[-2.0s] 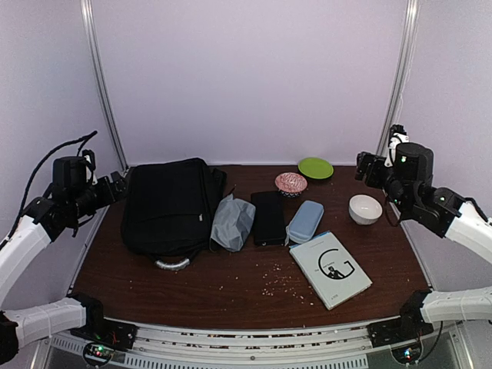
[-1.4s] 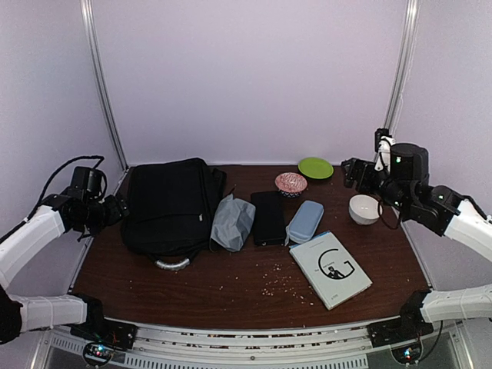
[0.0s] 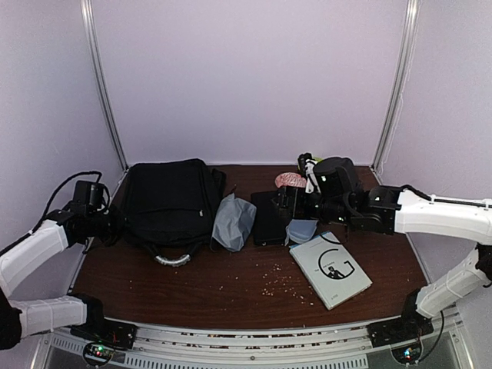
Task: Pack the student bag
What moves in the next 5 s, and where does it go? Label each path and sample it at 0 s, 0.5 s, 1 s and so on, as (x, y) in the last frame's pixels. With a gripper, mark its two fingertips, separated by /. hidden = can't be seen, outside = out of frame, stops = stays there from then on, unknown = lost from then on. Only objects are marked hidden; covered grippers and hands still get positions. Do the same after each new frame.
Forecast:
black backpack: (171, 208) (168, 209) (162, 217) (158, 222) (154, 227) (151, 232) (150, 231) (165, 201) (206, 219) (216, 223) (218, 226)
left gripper: (125, 226)/(121, 217) (121, 226)/(119, 220) (115, 241)/(112, 234) (110, 247)/(108, 240) (106, 252)/(104, 245) (103, 257)/(101, 249) (101, 256)/(99, 248) (104, 226)/(102, 220) (137, 202)/(135, 196) (156, 199)/(154, 194) (152, 204)/(151, 195)
right gripper: (275, 211)/(274, 194) (220, 218)/(222, 198) (203, 223)/(206, 206) (197, 217)/(201, 200) (195, 214)/(199, 197) (193, 214)/(196, 197) (195, 208)/(196, 198) (207, 164)/(208, 155) (245, 220)/(246, 211) (247, 234)/(248, 225) (249, 233)/(250, 222)

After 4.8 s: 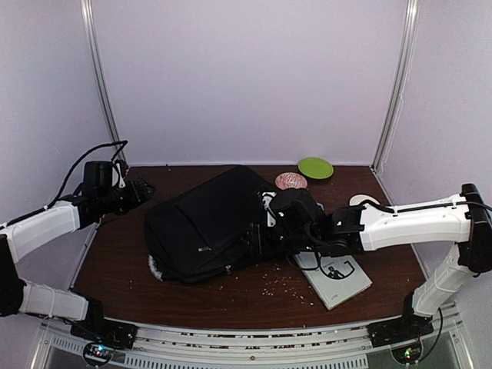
black backpack: (218, 226) (218, 226) (219, 226) (219, 226) (219, 227) (233, 234) (239, 240) (238, 241) (239, 234) (244, 215) (241, 224)
left gripper: (152, 195)/(153, 187) (151, 215)/(149, 205) (149, 234)/(145, 223) (155, 239)/(152, 229) (160, 244)/(157, 234) (167, 212)/(167, 205) (168, 221)/(167, 213) (169, 250)/(166, 241) (170, 239)/(168, 231) (177, 204)/(176, 197) (184, 207)/(181, 198)
right gripper: (242, 243)/(244, 232) (256, 222)/(257, 210) (270, 202)/(270, 188) (274, 203)/(274, 192) (281, 204)/(281, 196) (304, 216)/(304, 209) (314, 227)/(314, 220) (314, 232)/(314, 225) (315, 229)/(316, 222) (317, 219)/(318, 212) (305, 237)/(306, 225)

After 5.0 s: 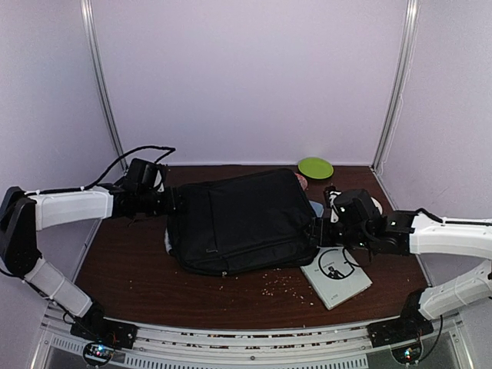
left gripper: (183, 205)/(181, 196) (193, 242)/(191, 232) (205, 276)/(205, 265) (217, 293)/(219, 283) (218, 292)/(222, 282) (218, 294)/(223, 284) (219, 296)/(224, 285) (223, 292)/(227, 282) (226, 289)/(229, 279) (227, 287)/(229, 279) (226, 284)/(227, 276)
right gripper: (305, 237)/(306, 225) (302, 238)/(301, 226) (297, 239)/(296, 227) (292, 242)/(290, 229) (289, 242)/(288, 228) (290, 244)/(288, 230) (290, 247)/(288, 232) (290, 249)/(287, 235) stops

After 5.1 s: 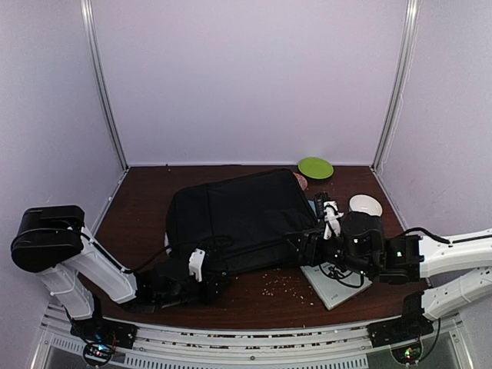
black backpack: (241, 224) (241, 224) (241, 224) (241, 224) (240, 224) (240, 224) (250, 223) (259, 223) (258, 220) (258, 219) (255, 217)
left gripper: (226, 284)/(227, 276) (225, 282)/(226, 275) (224, 283)/(225, 275) (223, 283)/(224, 275) (220, 284)/(221, 276) (216, 284)/(218, 276) (200, 284)/(203, 274) (184, 285)/(187, 272) (184, 283)/(188, 271) (186, 257)/(187, 244) (192, 238)/(190, 229)
right gripper: (288, 248)/(284, 235) (287, 250)/(284, 237) (281, 257)/(281, 245) (275, 265)/(278, 254) (277, 263)/(281, 253) (280, 260)/(284, 251) (292, 248)/(294, 240) (302, 237)/(303, 229) (301, 234)/(302, 225) (300, 230)/(301, 222) (294, 226)/(295, 217)

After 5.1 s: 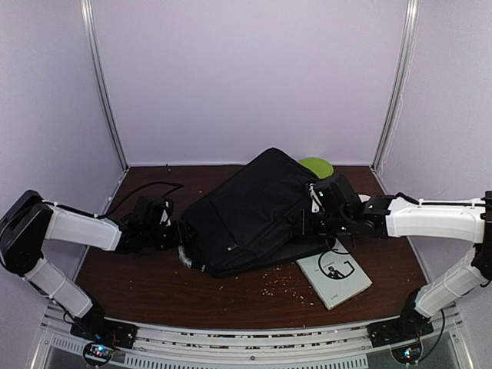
black backpack: (254, 217) (239, 206) (231, 211) (227, 213) (224, 213) stops
left gripper: (194, 237)/(191, 228) (174, 228)/(171, 220) (181, 244)/(177, 231) (188, 248)/(183, 233) (188, 245)/(184, 231) (176, 259)/(174, 246) (172, 264)/(170, 251) (171, 264)/(169, 252) (171, 264)/(169, 252) (172, 262)/(170, 249) (187, 259)/(186, 247)
right gripper: (293, 225)/(294, 217) (279, 192)/(278, 183) (266, 192)/(266, 182) (261, 214)/(264, 201) (250, 231)/(254, 218) (225, 234)/(228, 222) (213, 259)/(219, 250) (207, 261)/(214, 253) (201, 256)/(208, 249) (207, 250)/(213, 243) (216, 246)/(223, 240)

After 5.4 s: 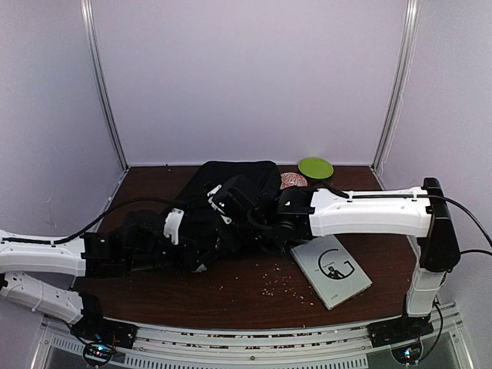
left gripper: (210, 260)/(210, 248) (216, 254)/(215, 244) (218, 251)/(218, 242) (219, 250)/(218, 242) (217, 249)/(216, 241) (201, 255)/(199, 246) (189, 261)/(187, 250) (208, 261)/(205, 249) (219, 262)/(216, 249) (213, 268)/(213, 253) (208, 272)/(210, 257)

